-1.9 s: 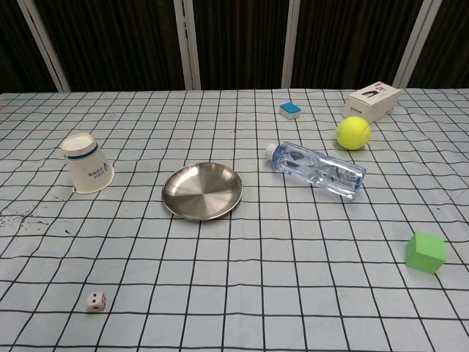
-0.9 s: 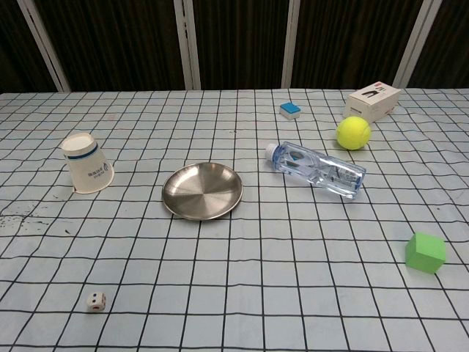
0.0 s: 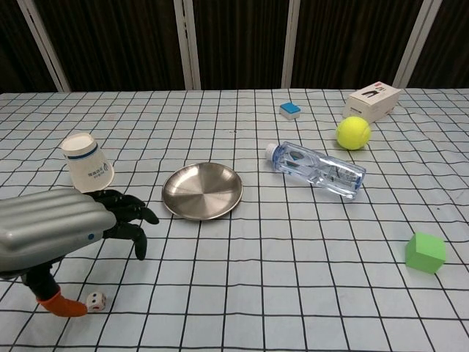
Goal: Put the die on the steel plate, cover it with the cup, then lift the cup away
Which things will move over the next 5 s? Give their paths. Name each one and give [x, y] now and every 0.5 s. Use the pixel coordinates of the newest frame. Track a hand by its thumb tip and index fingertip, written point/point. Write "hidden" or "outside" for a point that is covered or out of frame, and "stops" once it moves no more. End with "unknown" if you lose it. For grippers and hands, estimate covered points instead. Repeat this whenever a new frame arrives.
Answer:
small white die: [96, 301] [96, 301] [96, 301] [98, 300] [99, 298] [95, 300] [93, 300] [95, 299] [108, 266] [149, 189] [184, 171]
robot hand with orange thumb: [85, 310]/[141, 257] [82, 317]/[125, 276] [86, 315]/[117, 284] [89, 311]/[112, 287] [90, 308]/[108, 289] [84, 307]/[102, 290] [84, 307]/[101, 289] [86, 304]/[100, 290] [100, 272]/[114, 256] [144, 194]/[153, 180] [180, 176]/[187, 162]

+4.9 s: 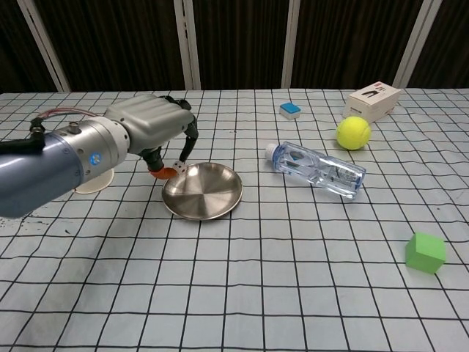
small white die: [180, 168] [200, 181] [199, 184] [199, 184] [199, 184] [199, 184] [199, 184] [199, 184] [199, 184] [199, 184] hidden
white paper cup: [88, 164] [88, 164] [88, 164] [88, 164] [88, 164] [88, 164] [88, 164] [87, 163] [92, 153] [130, 141] [174, 156]
robot hand with orange thumb: [176, 173]/[182, 161] [196, 186]/[207, 169] [201, 198]/[240, 136] [106, 181]/[140, 127] [56, 171]/[86, 126] [70, 171]/[96, 135] [75, 166]/[98, 137] [76, 162]/[96, 137] [80, 150]/[99, 127] [118, 137]/[138, 113] [163, 153]/[183, 128]

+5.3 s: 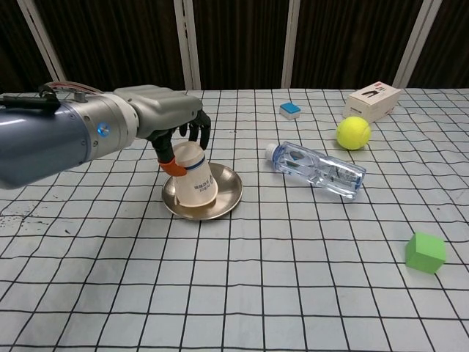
white paper cup: [193, 175] [203, 173] [212, 182] [218, 186] [216, 185] [199, 166] [204, 170] [221, 179] [225, 193] [226, 198] [215, 188]
round steel plate: [202, 191] [202, 191] [206, 197] [208, 200] [209, 200] [207, 197] [207, 197] [207, 199] [212, 207] [216, 214] [211, 209]
robot hand with orange thumb: [185, 172]/[203, 148] [195, 172]/[213, 148] [208, 182]/[225, 157] [214, 184]/[232, 160] [214, 183]/[230, 158] [197, 167]/[215, 142] [203, 173]/[220, 148] [218, 179]/[235, 153] [224, 192]/[240, 165] [225, 195]/[240, 170] [214, 188]/[230, 163]

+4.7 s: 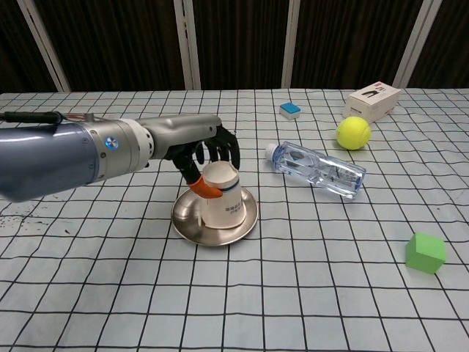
white paper cup: [222, 196] [210, 183] [203, 174] [216, 185] [223, 202] [219, 206] [209, 194] [223, 183] [179, 142] [124, 147] [92, 151]
round steel plate: [215, 213] [208, 206] [203, 201] [204, 202] [213, 214] [217, 222] [217, 220] stops
robot hand with orange thumb: [221, 194]/[236, 169] [210, 184]/[227, 160] [203, 177]/[223, 153] [213, 190]/[234, 164] [219, 202]/[238, 177] [214, 203]/[232, 178] [202, 191]/[220, 168] [215, 181]/[232, 156] [171, 142]/[190, 117] [119, 145]/[135, 124] [85, 150]/[104, 129]

